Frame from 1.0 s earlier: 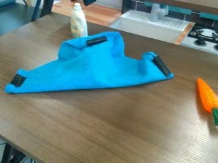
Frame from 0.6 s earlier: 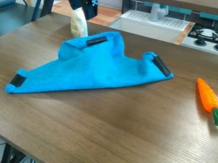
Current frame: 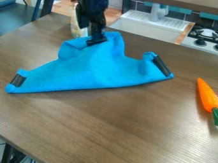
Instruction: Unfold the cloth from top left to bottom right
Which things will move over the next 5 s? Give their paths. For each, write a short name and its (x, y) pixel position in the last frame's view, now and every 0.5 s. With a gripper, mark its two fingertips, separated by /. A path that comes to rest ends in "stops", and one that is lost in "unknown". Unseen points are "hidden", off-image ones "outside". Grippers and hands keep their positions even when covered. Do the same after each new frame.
black robot gripper: (84, 28)/(98, 39) (85, 33)/(97, 45) (85, 38)/(93, 45) (85, 38)/(97, 36) (79, 32)/(90, 38) (83, 39)/(95, 47) (86, 45)/(98, 54) (86, 48)/(97, 55) (88, 49)/(93, 52) (85, 39)/(90, 41) (78, 44)/(83, 46)

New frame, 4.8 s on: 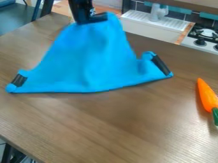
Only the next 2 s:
blue cloth with black tabs: (90, 60) (92, 76) (93, 92) (91, 103) (89, 111)
black robot gripper: (80, 22)/(85, 24) (74, 76)/(81, 80) (66, 121)/(74, 135) (71, 148)/(85, 162) (87, 158)/(104, 162)

